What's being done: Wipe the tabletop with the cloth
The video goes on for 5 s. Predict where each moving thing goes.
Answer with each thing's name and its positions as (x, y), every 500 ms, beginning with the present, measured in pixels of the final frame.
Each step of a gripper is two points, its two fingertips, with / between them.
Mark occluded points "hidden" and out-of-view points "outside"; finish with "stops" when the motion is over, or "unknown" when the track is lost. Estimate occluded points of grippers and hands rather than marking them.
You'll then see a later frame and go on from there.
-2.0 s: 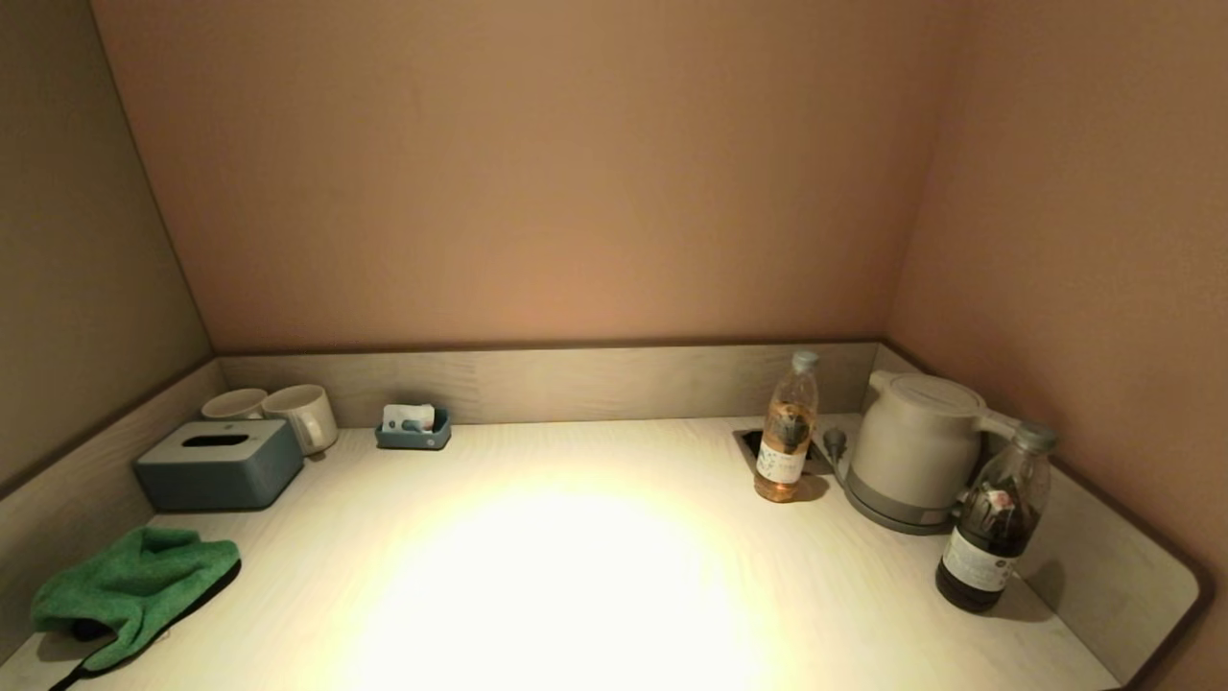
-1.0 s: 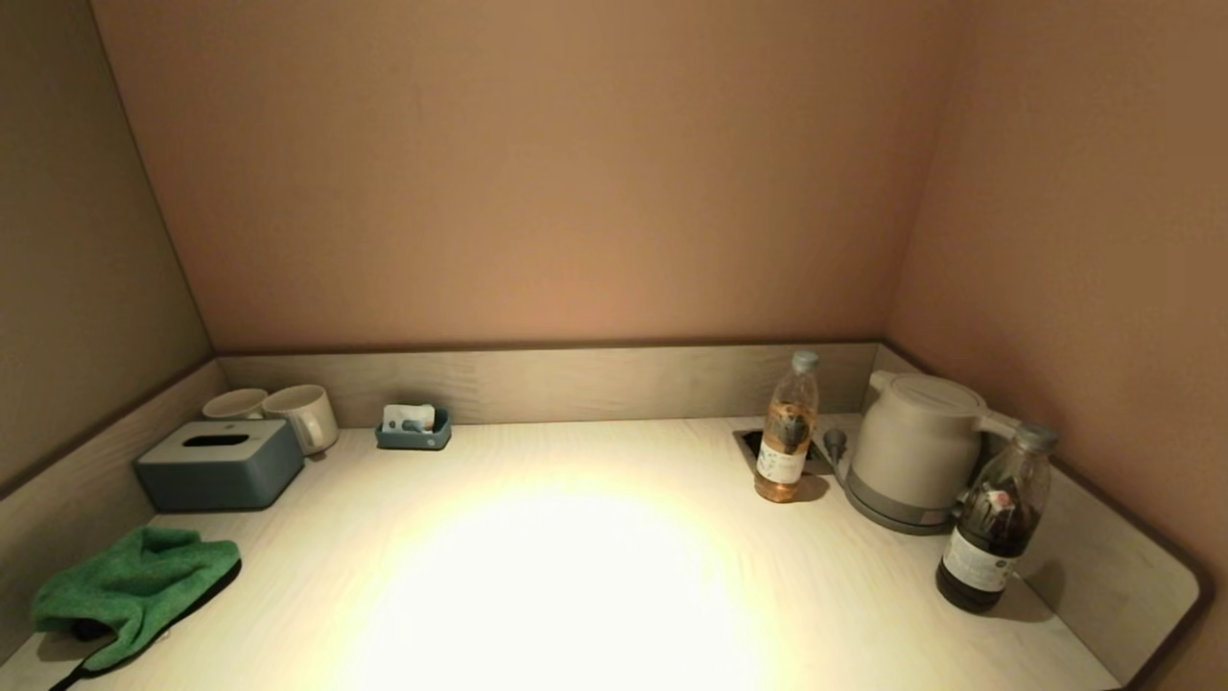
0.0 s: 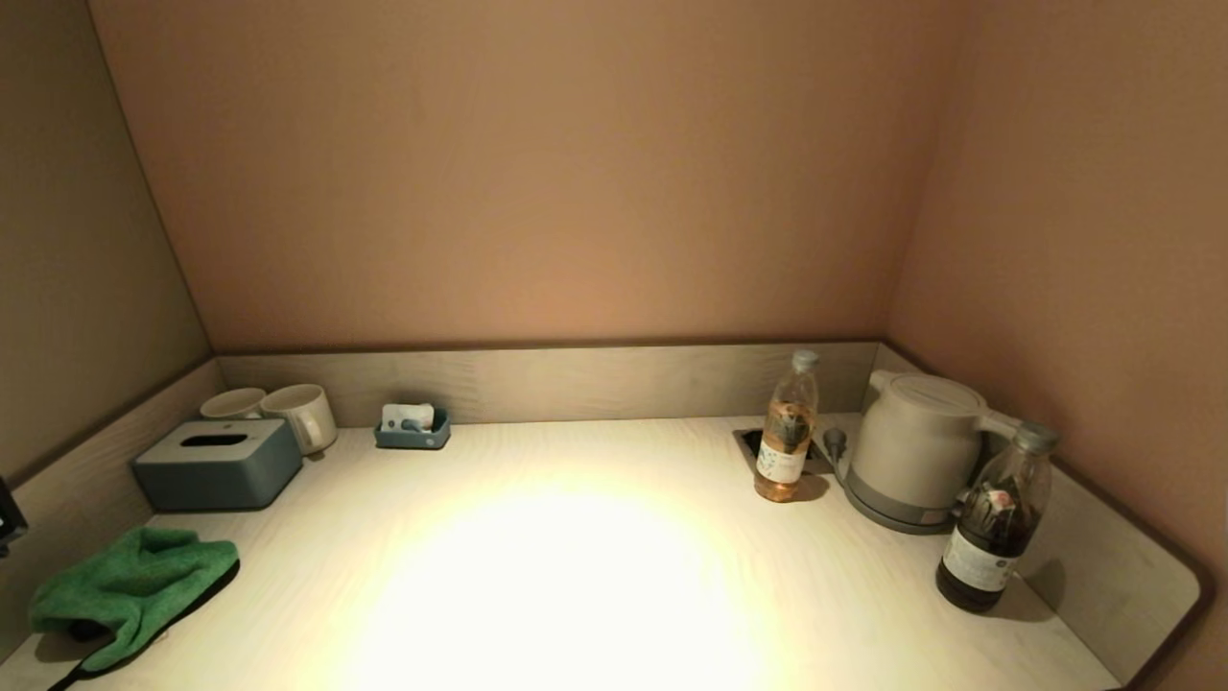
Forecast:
robot's left gripper: (12, 525)/(16, 523) (86, 571)/(90, 569) (114, 566)/(117, 564) (99, 573)/(131, 554) (67, 576)/(146, 530) (58, 565)/(155, 510) (69, 571)/(170, 515) (83, 595)/(184, 539) (89, 599)/(189, 543) (113, 588)/(172, 555) (142, 574)/(147, 571)

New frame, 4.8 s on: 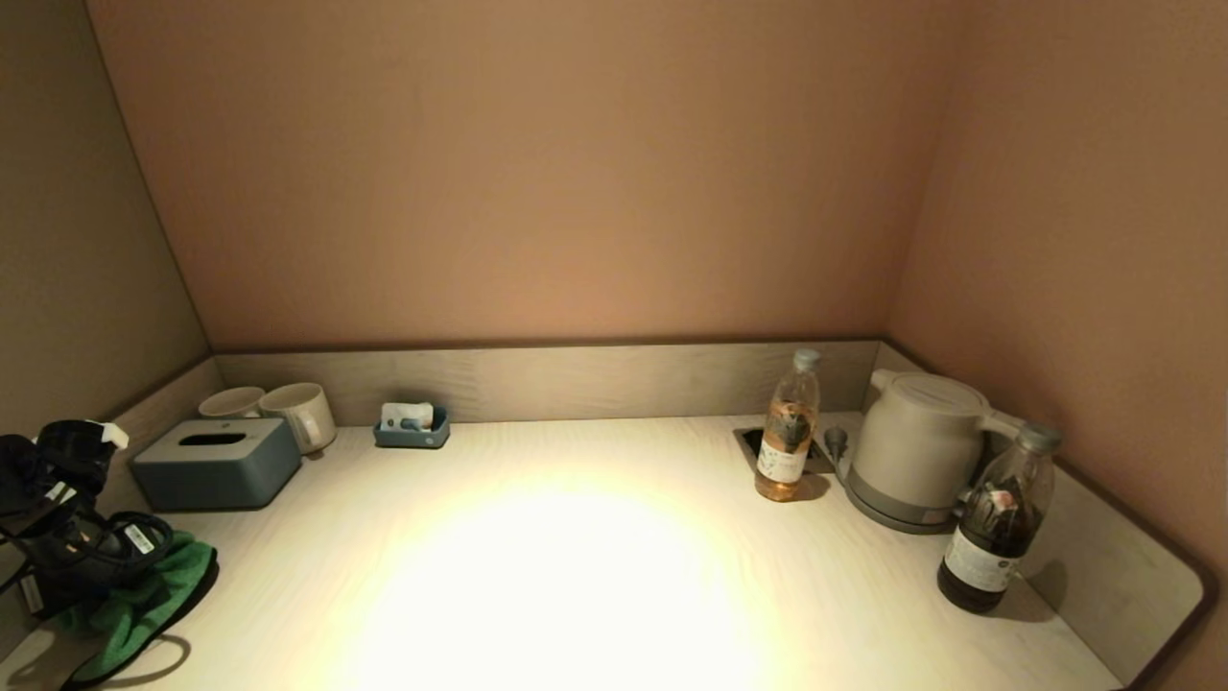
green cloth: (129, 601) (130, 599) (192, 520) (266, 452) (362, 454) (431, 487) (499, 520) (539, 551) (547, 574) (547, 588) (531, 562)
robot's left gripper: (142, 573)/(146, 571) (138, 567)/(143, 564) (143, 486)/(148, 483) (256, 395)/(261, 394) (340, 399)/(345, 398) (440, 434)/(444, 435) (513, 474)/(517, 475) (547, 517)/(550, 518) (584, 562)/(588, 563) (580, 587)/(584, 589) (501, 564)/(505, 566)

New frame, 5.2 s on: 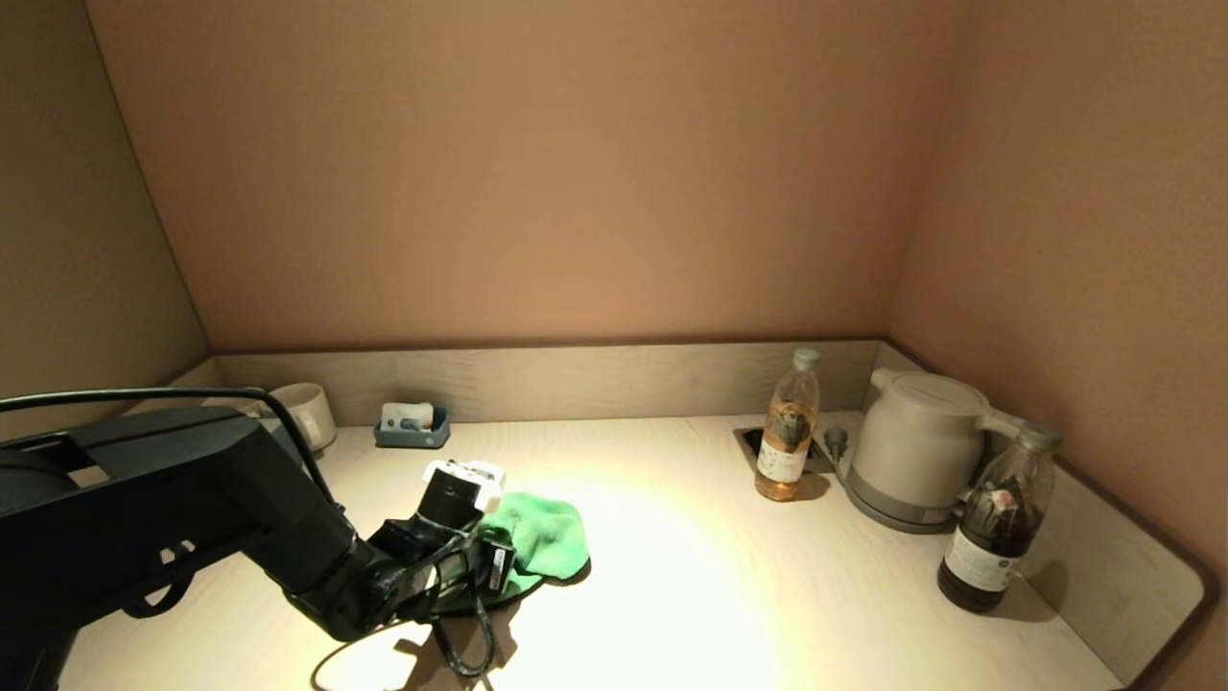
green cloth: (522, 545) (569, 528) (591, 559) (558, 597) (545, 561) (537, 531) (581, 575) (560, 591) (503, 553) (524, 535) (546, 597)
robot's left gripper: (496, 533)/(499, 535) (553, 507)/(556, 508) (598, 569)/(602, 572) (492, 597)/(496, 599) (456, 510)/(460, 511) (518, 484)/(522, 485) (594, 552)/(598, 554) (512, 594)/(516, 596) (460, 512)/(464, 513) (525, 494)/(529, 495) (579, 569)/(583, 572)

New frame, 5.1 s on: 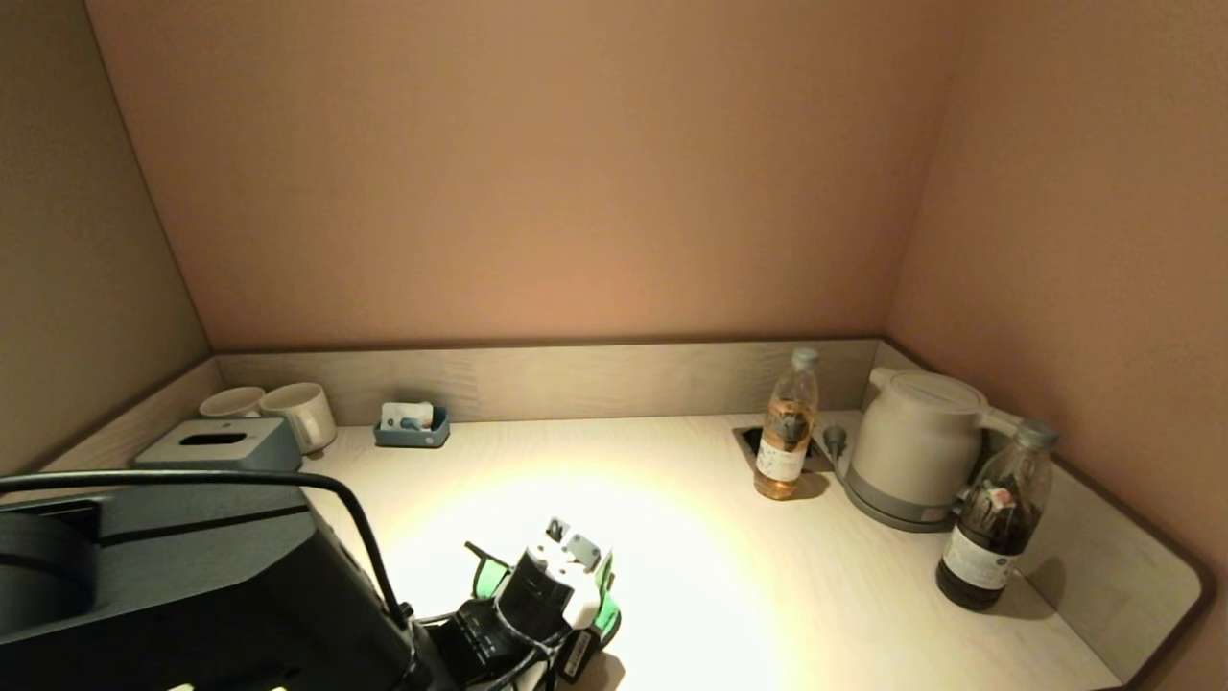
green cloth: (549, 607) (462, 580) (355, 549) (214, 512) (105, 519) (57, 580) (42, 616) (54, 619) (66, 621) (74, 622) (78, 621)
robot's left gripper: (576, 576)/(580, 579) (460, 558)/(464, 560) (328, 479)/(333, 480) (204, 425)/(211, 425) (35, 458)/(43, 457) outside (12, 571)/(19, 568) (51, 566)/(57, 564) (50, 588)/(89, 575) (5, 574)/(101, 543) outside/(117, 486)

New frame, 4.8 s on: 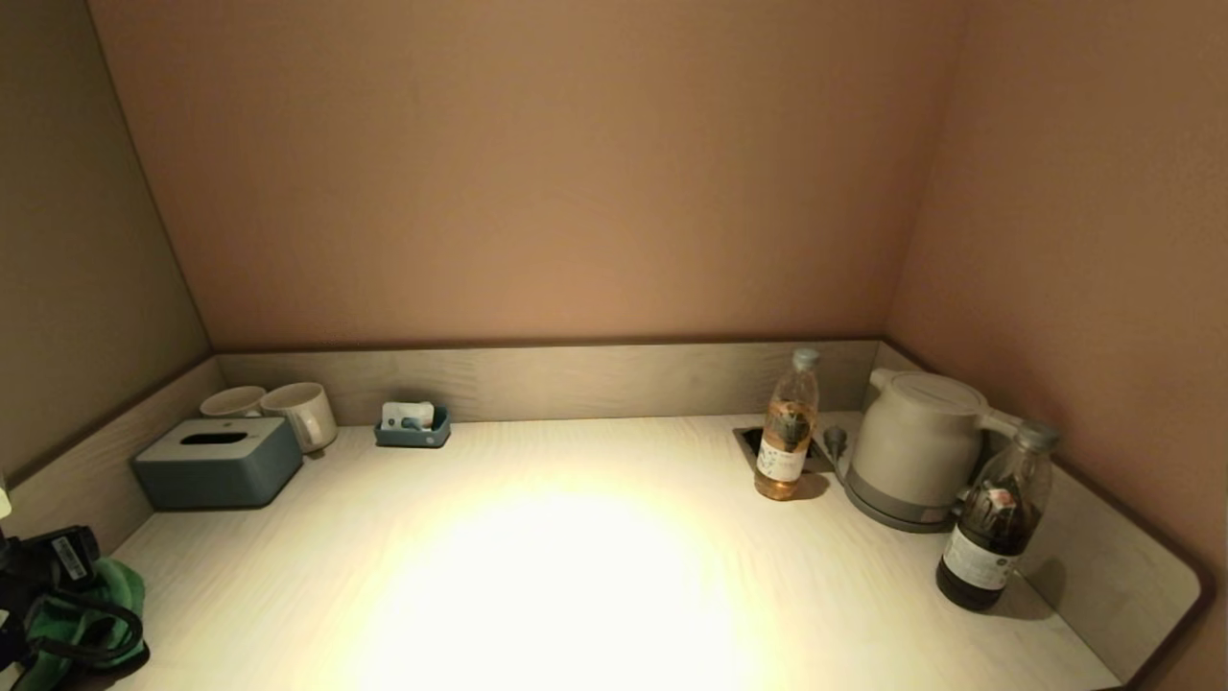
robot's left gripper: outside/(100, 509) outside/(137, 454) outside/(41, 432) outside outside outside outside outside outside outside outside

